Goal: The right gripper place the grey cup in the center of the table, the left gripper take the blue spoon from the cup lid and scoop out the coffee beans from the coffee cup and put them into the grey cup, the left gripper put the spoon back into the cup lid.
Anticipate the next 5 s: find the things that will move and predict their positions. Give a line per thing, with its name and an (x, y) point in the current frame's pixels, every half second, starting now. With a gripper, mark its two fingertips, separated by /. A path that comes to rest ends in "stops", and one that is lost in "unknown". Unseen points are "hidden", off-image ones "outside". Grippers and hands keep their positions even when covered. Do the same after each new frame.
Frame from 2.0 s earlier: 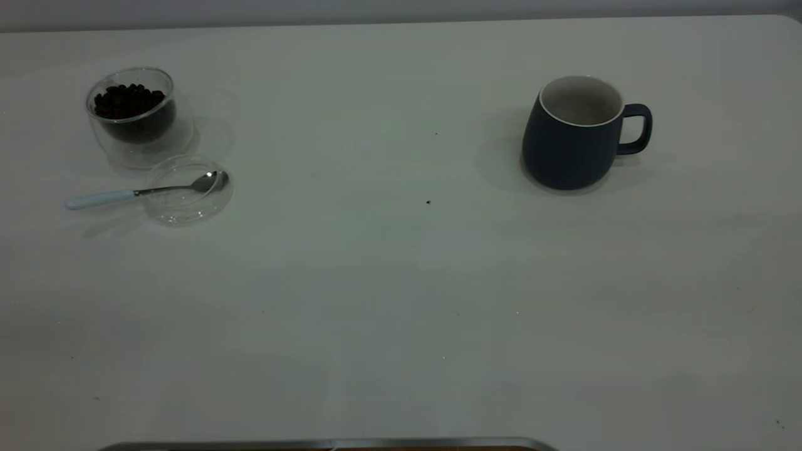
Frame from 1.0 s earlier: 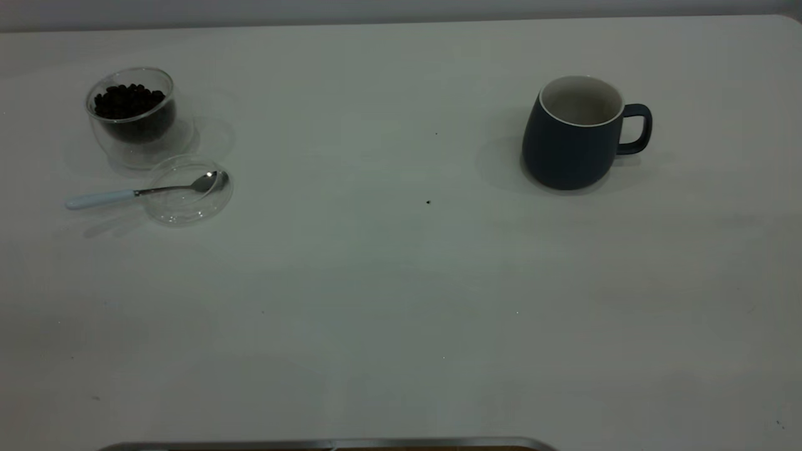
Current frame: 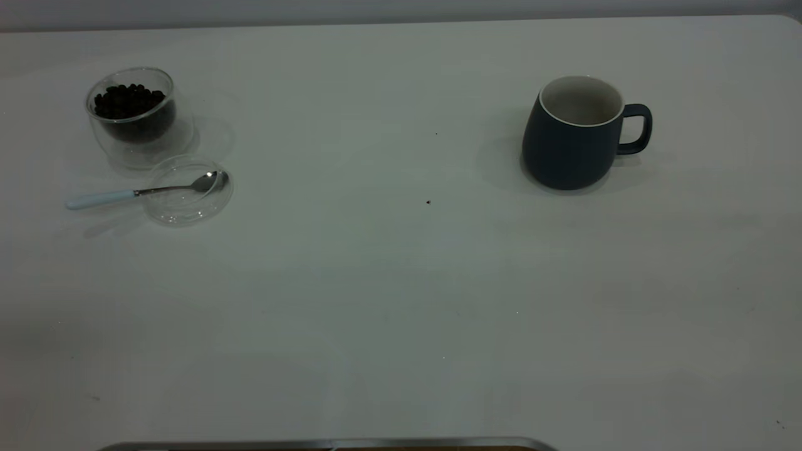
dark grey mug: (579, 133) (579, 133) (579, 133) (579, 133) (579, 133) (579, 133) (521, 134) (423, 147) (402, 150) (399, 152) (396, 153)
robot's right gripper: outside outside outside (707, 91)/(736, 57) (692, 137)/(694, 101) (657, 136)/(657, 102) (569, 155)/(570, 122) (471, 163)/(473, 129) (447, 168)/(448, 134) (459, 92)/(467, 59) outside

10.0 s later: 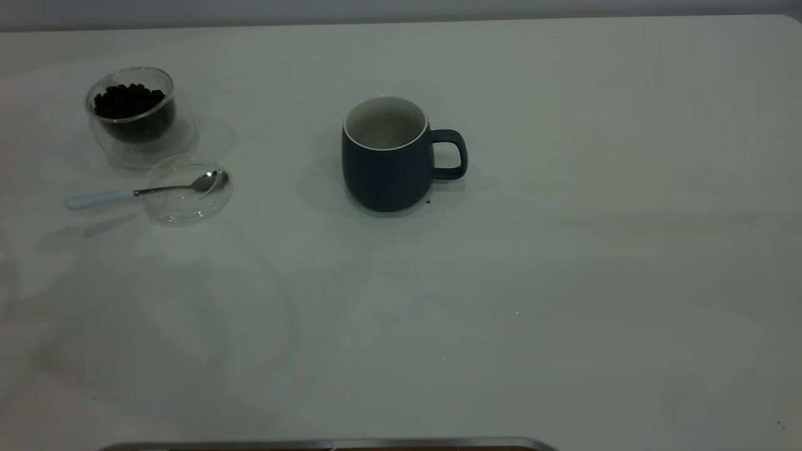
robot's left gripper: outside outside outside outside outside/(9, 171) (15, 223)/(36, 190) (58, 200)/(82, 172) (83, 227)/(107, 197) (84, 201)/(105, 169) (86, 208)/(107, 175) (88, 212)/(108, 178)

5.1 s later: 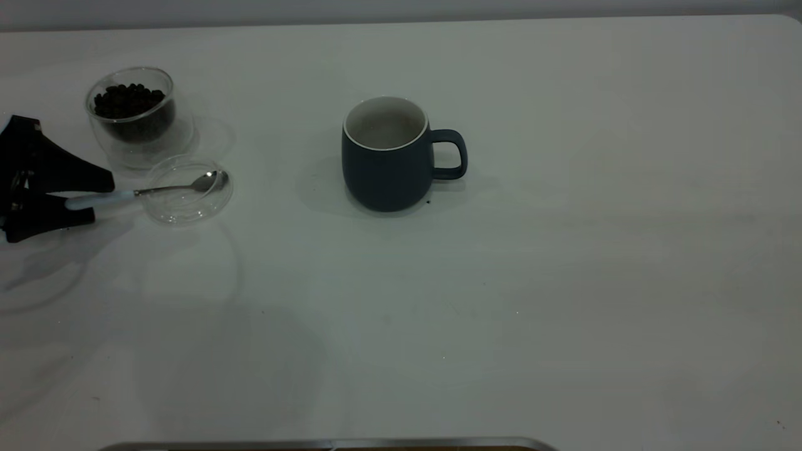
blue-handled spoon: (150, 190) (153, 185) (137, 163) (121, 142) (73, 90) (41, 89) (20, 93) (53, 100) (71, 104) (76, 107) (75, 111)
clear glass lid: (187, 190) (189, 189) (194, 186) (199, 182) stops
robot's left gripper: (88, 211)/(108, 178) (95, 200)/(102, 187) (103, 186)/(107, 177) (79, 163)/(82, 154) outside outside outside outside (23, 106)/(27, 98) (23, 103)/(28, 94) (28, 111)/(32, 101)

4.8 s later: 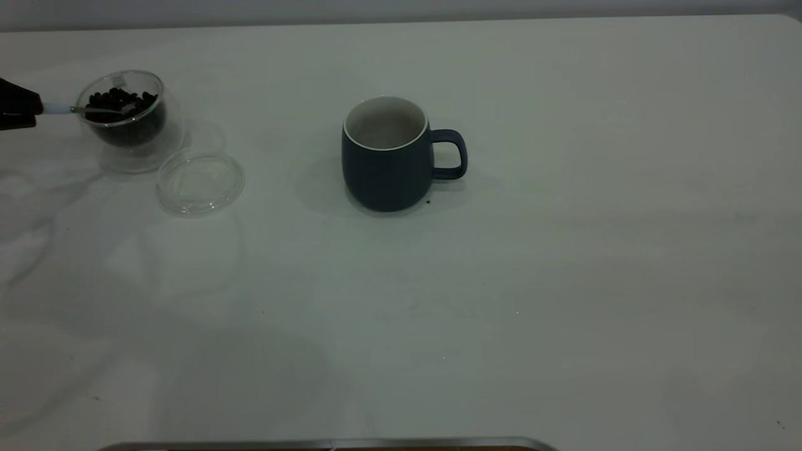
blue-handled spoon: (79, 109) (70, 113) (68, 113) (67, 114) (64, 110) (58, 95) (60, 95) (133, 99) (211, 90) (266, 86) (289, 100)
robot's left gripper: (27, 109)/(32, 100) (16, 116)/(19, 106) (34, 130)/(35, 120) (20, 117)/(20, 106) outside outside outside (54, 112)/(52, 101) (146, 106)/(145, 95) (205, 94)/(205, 83) (224, 106)/(224, 94)

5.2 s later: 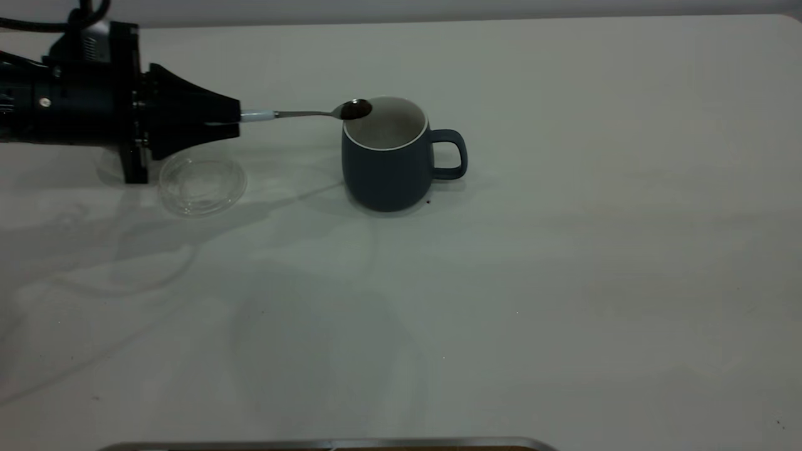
blue-handled spoon: (293, 114) (302, 106) (309, 99) (313, 93) (310, 97) (232, 87) (155, 77) (118, 94) (119, 136) (124, 174) (149, 180)
robot's left gripper: (236, 124)/(237, 113) (256, 120)/(258, 111) (256, 113)/(257, 106) (256, 106)/(258, 103) (257, 111)/(258, 108) (228, 34)/(228, 24) (79, 66)/(78, 54) (22, 118)/(24, 108) (30, 143)/(33, 134) (60, 176)/(63, 166) (97, 185)/(100, 175)

